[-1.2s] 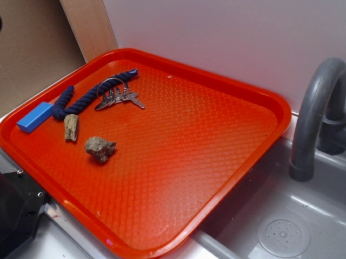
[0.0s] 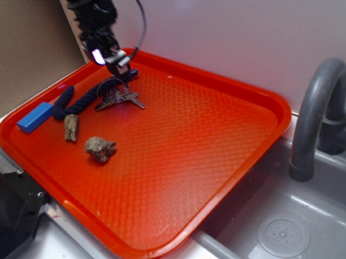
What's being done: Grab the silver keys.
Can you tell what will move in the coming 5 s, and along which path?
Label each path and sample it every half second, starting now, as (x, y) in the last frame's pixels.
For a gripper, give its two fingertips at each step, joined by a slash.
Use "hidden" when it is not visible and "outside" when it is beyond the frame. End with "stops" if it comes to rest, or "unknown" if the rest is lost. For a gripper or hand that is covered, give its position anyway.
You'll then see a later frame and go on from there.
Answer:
robot's right gripper: (102, 63)/(120, 72) (110, 75)/(126, 86) (90, 60)/(109, 75) (105, 79)/(122, 98) (110, 87)/(125, 103) (105, 84)/(112, 90) (100, 71)/(105, 75) (110, 71)/(122, 81) (111, 71)/(130, 85) (106, 64)/(125, 78) (110, 82)/(127, 101)

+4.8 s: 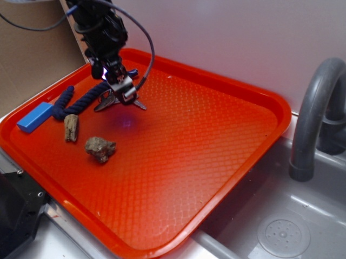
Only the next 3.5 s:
silver keys on a ring: (119, 99) (119, 99) (119, 99) (121, 97) (119, 96) (84, 45) (70, 26) (73, 25)
robot's right gripper: (110, 78)/(127, 95) (101, 86)/(119, 105) (104, 98)/(113, 108) (120, 96)/(124, 101) (109, 86)/(113, 90) (80, 23)/(85, 25) outside outside

